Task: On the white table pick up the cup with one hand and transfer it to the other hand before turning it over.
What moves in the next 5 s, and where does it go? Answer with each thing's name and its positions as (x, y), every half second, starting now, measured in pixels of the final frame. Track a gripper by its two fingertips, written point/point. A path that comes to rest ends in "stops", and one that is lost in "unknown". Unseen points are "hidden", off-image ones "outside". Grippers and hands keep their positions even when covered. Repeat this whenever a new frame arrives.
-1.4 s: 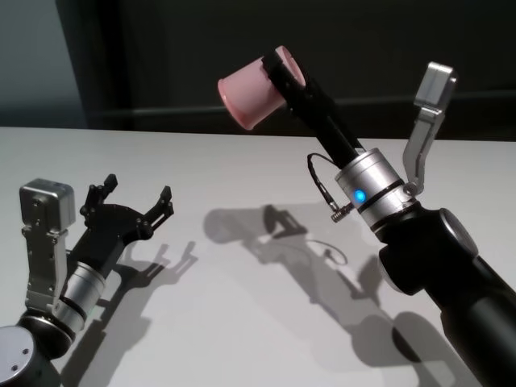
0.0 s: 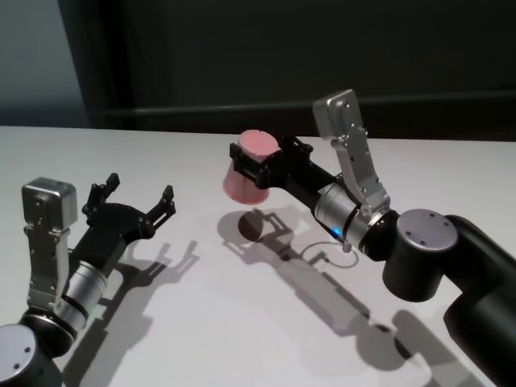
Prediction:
pink plastic cup: (252, 167) (245, 193) (240, 209) (239, 218) stops
robot's right gripper: (230, 146)/(261, 132) (224, 174)/(254, 158) (218, 190)/(247, 174) (216, 199)/(247, 182) (214, 198)/(250, 178) (216, 187)/(256, 168) (242, 169)/(284, 153) (284, 164)/(328, 150) (312, 173)/(358, 161) (331, 186)/(378, 175) (345, 196)/(393, 188)

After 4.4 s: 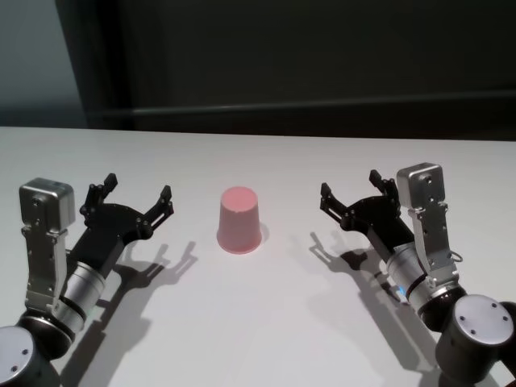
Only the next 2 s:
robot's right gripper: (328, 184)/(374, 172) (343, 195)/(390, 186) (350, 200)/(399, 192) stops

